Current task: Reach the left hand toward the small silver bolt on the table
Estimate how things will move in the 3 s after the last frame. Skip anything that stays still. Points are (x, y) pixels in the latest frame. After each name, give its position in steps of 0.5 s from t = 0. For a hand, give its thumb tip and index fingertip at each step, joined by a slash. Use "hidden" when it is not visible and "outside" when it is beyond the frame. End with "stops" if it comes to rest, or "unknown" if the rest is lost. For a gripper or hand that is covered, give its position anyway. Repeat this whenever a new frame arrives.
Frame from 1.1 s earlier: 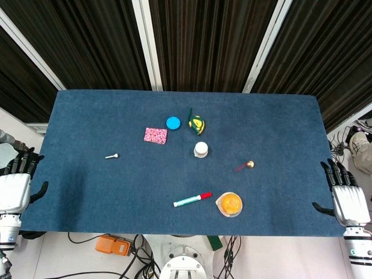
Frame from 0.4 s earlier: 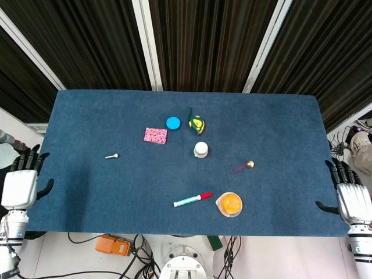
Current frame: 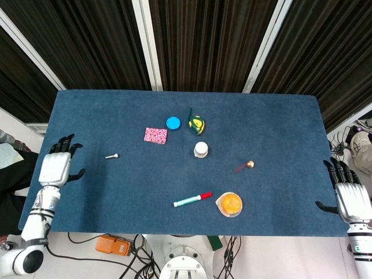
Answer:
small silver bolt: (112, 156) (112, 156) (112, 156) (112, 156) (112, 156) (114, 155) (112, 140)
left robot hand: (84, 169)/(82, 146) (102, 162)/(103, 145) (109, 159)/(108, 148) (111, 160)/(110, 151) (111, 159)/(111, 154) (113, 158)/(112, 154) (111, 143)/(110, 139)

